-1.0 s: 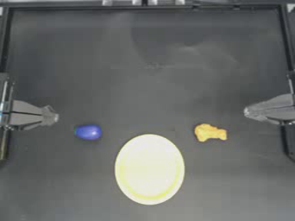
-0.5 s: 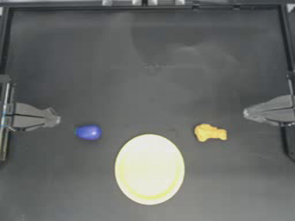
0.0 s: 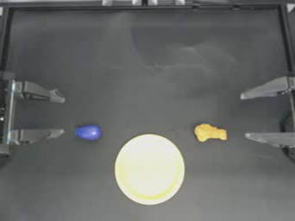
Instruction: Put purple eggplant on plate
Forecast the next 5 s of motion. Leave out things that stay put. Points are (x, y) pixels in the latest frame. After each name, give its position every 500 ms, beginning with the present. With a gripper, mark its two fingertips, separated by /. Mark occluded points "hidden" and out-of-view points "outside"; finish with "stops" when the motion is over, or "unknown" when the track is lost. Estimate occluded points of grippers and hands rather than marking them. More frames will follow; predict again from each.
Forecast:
purple eggplant: (88, 132) (88, 132) (88, 132) (88, 132) (88, 132) (89, 131) (96, 126) (120, 135) hidden hidden hidden
robot's left gripper: (64, 91)/(61, 129) (81, 91)/(82, 123) (93, 107)/(91, 138) (97, 114)/(95, 144) (101, 120)/(98, 149) (102, 126)/(100, 153) (107, 127)/(105, 150) (132, 131)/(127, 157) (152, 154)/(144, 178) (162, 161)/(153, 185) (165, 163)/(155, 188)
robot's right gripper: (241, 137)/(238, 101) (239, 136)/(237, 100) (239, 135)/(237, 99) (236, 136)/(233, 100) stops

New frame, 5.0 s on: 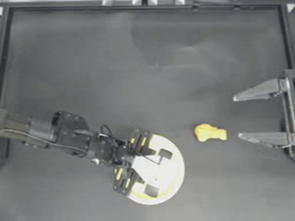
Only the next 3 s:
robot's left gripper: (165, 163)/(155, 188) (164, 162)/(153, 191) (165, 150)/(155, 180) (152, 133)/(143, 167) (126, 110)/(122, 145) (102, 98)/(100, 134) (84, 94)/(84, 129)

